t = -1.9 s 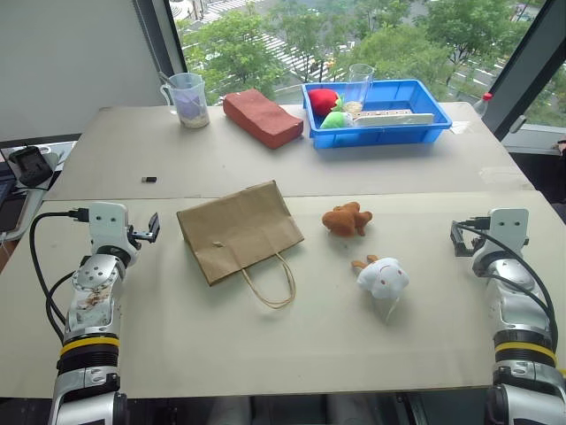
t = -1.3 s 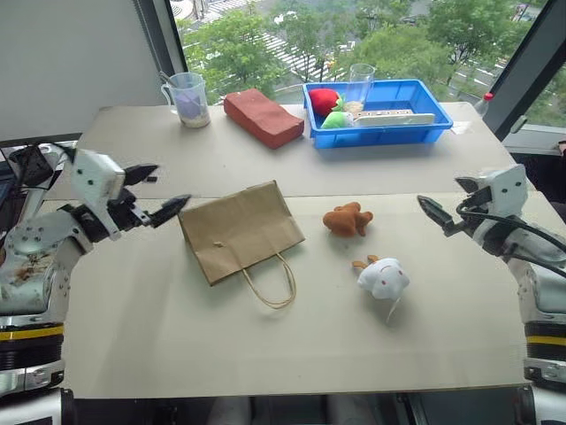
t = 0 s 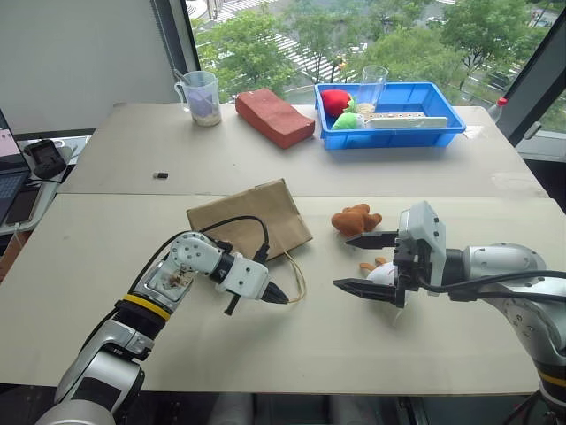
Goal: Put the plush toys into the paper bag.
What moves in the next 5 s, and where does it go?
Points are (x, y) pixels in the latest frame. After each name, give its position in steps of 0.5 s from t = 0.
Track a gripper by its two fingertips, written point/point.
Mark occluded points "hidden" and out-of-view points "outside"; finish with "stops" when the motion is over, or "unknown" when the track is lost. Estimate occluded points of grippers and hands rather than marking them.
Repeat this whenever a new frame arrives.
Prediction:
brown paper bag: (249, 230) (245, 228) (241, 227) (243, 223) (245, 220) (245, 220) (246, 221) (237, 223) (237, 232) stops
left gripper: (288, 302)/(281, 294) (286, 294)/(282, 288) (284, 286)/(283, 282) (292, 273)/(292, 269) (295, 256)/(295, 251) (297, 255)/(297, 251) (297, 254)/(297, 249) (296, 243)/(295, 239) (293, 238)/(290, 218) (298, 277)/(298, 248) (298, 300)/(302, 271)
right gripper: (333, 282)/(345, 243) (329, 278)/(342, 240) (326, 274)/(340, 236) (325, 303)/(335, 264) (297, 281)/(309, 237) (288, 269)/(296, 240) (289, 259)/(292, 251) (284, 257)/(285, 253) (288, 266)/(289, 262) stops

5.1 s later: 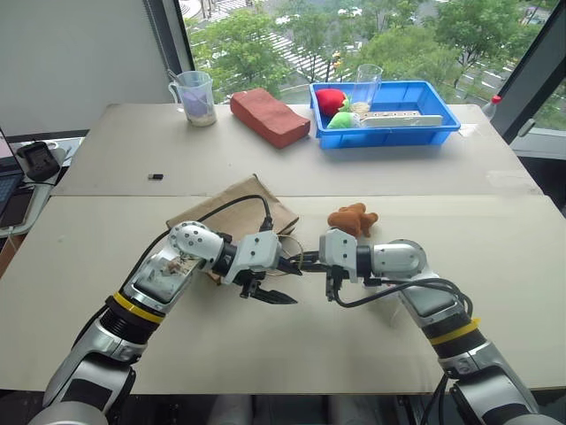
brown paper bag: (234, 228) (236, 228) (236, 231) (236, 231) (236, 231) (236, 231) (230, 227) (230, 223) (227, 226) (222, 228) (218, 233)
brown plush toy: (352, 220) (352, 220) (352, 220) (352, 220) (352, 220) (352, 220) (352, 220) (352, 220) (348, 220) (343, 219) (340, 219)
left gripper: (298, 303)/(302, 274) (282, 287)/(287, 259) (286, 305)/(290, 274) (287, 290)/(293, 261) (286, 310)/(295, 282) (299, 277)/(299, 273) (256, 171)/(256, 166) (270, 197)/(270, 193) (269, 201)/(269, 196) (265, 202)/(265, 198) (268, 194)/(268, 189)
right gripper: (286, 264)/(287, 260) (287, 264)/(287, 260) (285, 264)/(286, 260) (287, 264)/(287, 260) (286, 264)/(287, 260) (285, 264)/(286, 260) (287, 282)/(288, 279) (289, 280)/(293, 250) (277, 267)/(281, 238) (258, 250)/(261, 234) (239, 241)/(241, 236)

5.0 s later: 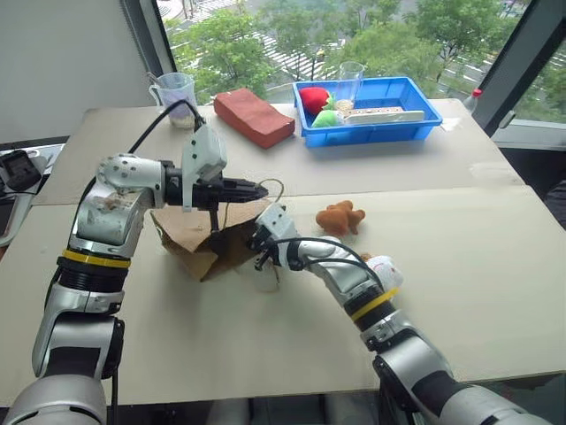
brown paper bag: (218, 233) (216, 223) (211, 205) (209, 207) (210, 215) (218, 211) (221, 209) (221, 210) (218, 218) (218, 226) (220, 226)
white plush toy: (377, 275) (377, 275) (377, 275) (377, 275) (377, 275) (384, 278) (383, 278) (333, 228) (265, 222) (236, 231) (232, 233)
brown plush toy: (340, 219) (340, 219) (340, 219) (340, 219) (340, 219) (349, 220) (351, 220) (352, 220) hidden (343, 218) (341, 217)
left gripper: (268, 194)/(268, 189) (255, 157)/(255, 152) (228, 89)/(226, 83) (225, 92)/(223, 87) (256, 153)/(256, 149) (264, 169)/(263, 165) (264, 174)/(263, 169) (266, 176)/(265, 172) (280, 174)/(279, 170) (286, 171)/(285, 167) (285, 173)/(284, 168)
right gripper: (239, 241)/(241, 236) (236, 241)/(238, 237) (234, 242)/(236, 238) (244, 243)/(246, 240) (249, 208)/(251, 205) (370, 265)/(384, 247) (377, 272)/(386, 261) (333, 225)/(337, 220) (261, 217)/(267, 212) (246, 223)/(255, 216) (287, 221)/(296, 213)

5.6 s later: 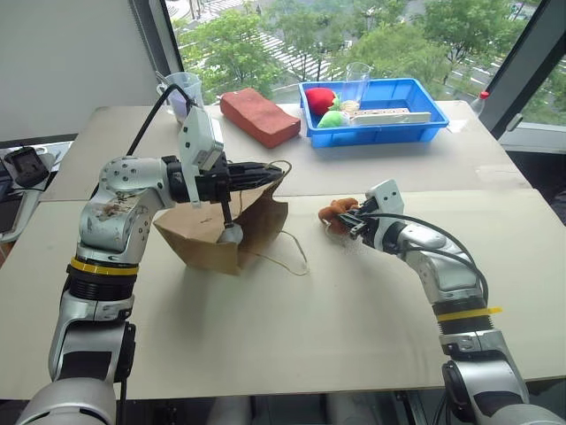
brown paper bag: (223, 227) (222, 229) (222, 230) (219, 230) (220, 229) (247, 222) (288, 213) (268, 219) (249, 208) (258, 211) (267, 211)
white plush toy: (226, 234) (226, 236) (225, 238) (224, 238) (224, 238) (252, 229) (294, 218) (258, 234) hidden (253, 228) hidden
brown plush toy: (340, 216) (290, 220) (247, 225) (246, 220) (245, 221) (264, 211) (292, 196) (273, 207) hidden (262, 205) (269, 205)
left gripper: (283, 174)/(282, 170) (285, 174)/(284, 169) (287, 173)/(286, 168) (287, 174)/(287, 169) (287, 174)/(287, 170) (298, 154)/(297, 149) (317, 119)/(316, 114) (317, 141)/(317, 136) (283, 167)/(282, 162) (248, 187)/(225, 149) (255, 222)/(227, 188)
right gripper: (337, 218)/(346, 209) (289, 217)/(295, 211) (243, 222)/(252, 212) (248, 241)/(268, 216) (273, 280)/(286, 256) (293, 242)/(300, 230) (326, 184)/(329, 180) (278, 195)/(280, 189) (249, 179)/(251, 174) (270, 200)/(287, 160) (295, 203)/(300, 154)

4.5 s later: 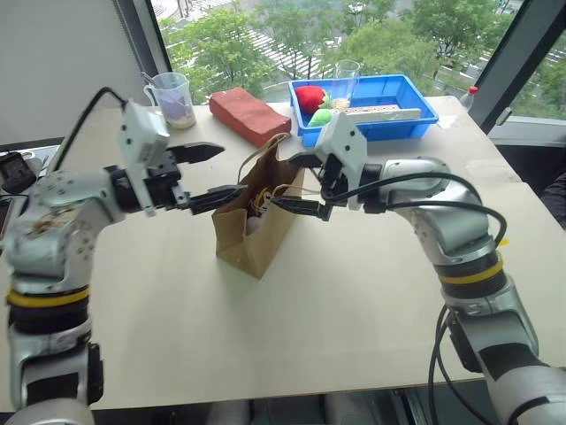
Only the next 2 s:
brown paper bag: (258, 211) (267, 211) (279, 211) (281, 210) (306, 224)
brown plush toy: (262, 205) (269, 205) (277, 204) hidden hidden
left gripper: (248, 187)/(225, 149) (255, 222)/(227, 188) (276, 240)/(245, 212) (271, 225)/(256, 213) (281, 227)/(279, 224)
right gripper: (270, 200)/(287, 160) (295, 203)/(300, 154) (312, 203)/(309, 149) (301, 207)/(301, 149) (352, 162)/(352, 102)

